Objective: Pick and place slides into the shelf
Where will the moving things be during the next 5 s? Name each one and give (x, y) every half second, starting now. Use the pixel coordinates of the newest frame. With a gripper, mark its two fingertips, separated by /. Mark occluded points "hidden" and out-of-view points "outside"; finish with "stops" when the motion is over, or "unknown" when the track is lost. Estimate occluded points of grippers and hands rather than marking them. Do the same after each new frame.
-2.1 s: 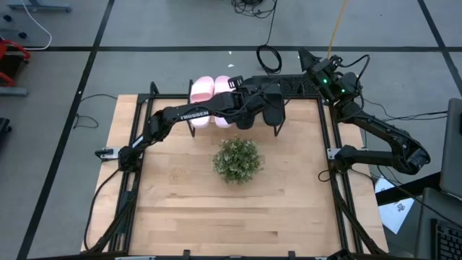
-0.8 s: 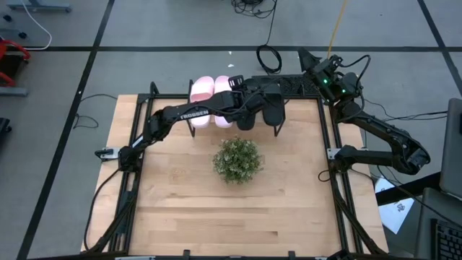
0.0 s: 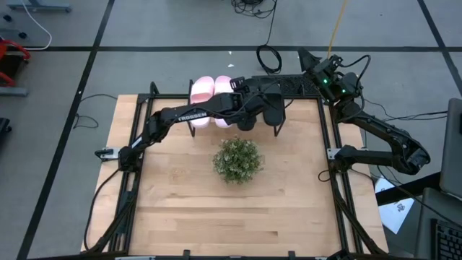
robot's left gripper: (245, 89)/(247, 98) (245, 85)/(248, 94) (244, 80)/(247, 89) (243, 76)/(247, 85) (229, 74)/(235, 84) (196, 67)/(205, 76) (195, 70)/(203, 80) (197, 73)/(205, 83) stops
robot's right gripper: (301, 48)/(299, 50) (302, 47)/(300, 48) (302, 47)/(300, 48) (302, 48)/(299, 49) (292, 68)/(288, 67) (271, 124)/(268, 122) (262, 142)/(261, 137) (251, 142)/(251, 136) (251, 141)/(251, 135) (251, 137)/(251, 131) (250, 136)/(251, 130)

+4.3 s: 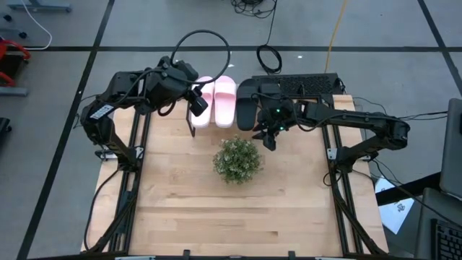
robot's left gripper: (197, 73)/(205, 83) (197, 73)/(205, 83) (197, 73)/(205, 83) (197, 73)/(205, 83) (198, 73)/(205, 83) (200, 77)/(206, 88) (165, 96)/(169, 107) (159, 127)/(161, 137) (177, 151)/(176, 159) (177, 153)/(177, 161) (178, 154)/(178, 162)
robot's right gripper: (251, 138)/(251, 132) (251, 136)/(251, 130) (249, 138)/(249, 132) (248, 134)/(248, 128) (248, 135)/(249, 129) (253, 132)/(253, 126) (296, 112)/(296, 111) (320, 126)/(320, 126) (311, 159)/(311, 159) (312, 168)/(312, 168) (296, 155)/(296, 155)

